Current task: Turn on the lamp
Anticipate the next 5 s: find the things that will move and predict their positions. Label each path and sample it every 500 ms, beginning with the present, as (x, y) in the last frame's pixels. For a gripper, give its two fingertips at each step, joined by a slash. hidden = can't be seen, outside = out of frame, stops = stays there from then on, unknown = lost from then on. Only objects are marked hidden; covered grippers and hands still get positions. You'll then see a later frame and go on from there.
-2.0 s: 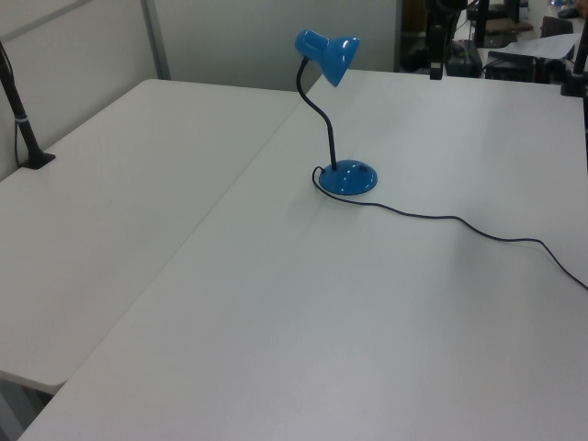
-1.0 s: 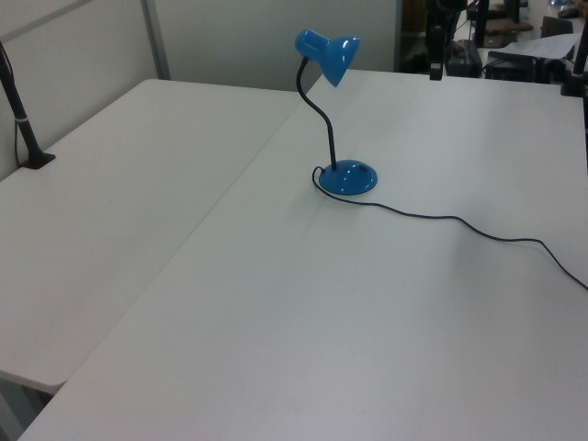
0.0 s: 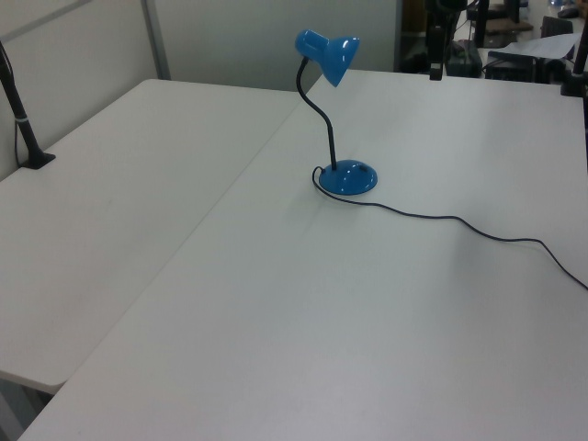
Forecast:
gripper: (444, 60)/(436, 79) (444, 61)/(436, 80) (444, 61)/(436, 80) (444, 61)/(436, 80) (442, 68)/(437, 81) (439, 78)/(439, 78) (439, 79)/(439, 79) (433, 94)/(433, 94) (409, 128)/(409, 128) (380, 146)/(380, 146) (370, 154)/(370, 155)

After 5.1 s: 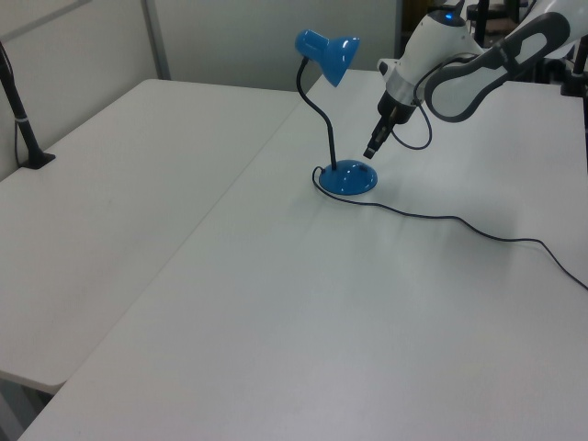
gripper: (369, 156)/(368, 156) (365, 159)/(365, 159) (361, 162)/(361, 162) (360, 164)/(360, 164) (358, 164)/(358, 164) (371, 158)/(370, 158) (404, 147)/(404, 148) (425, 90)/(422, 98) (430, 63)/(422, 82) (435, 56)/(426, 74) (439, 54)/(429, 72)

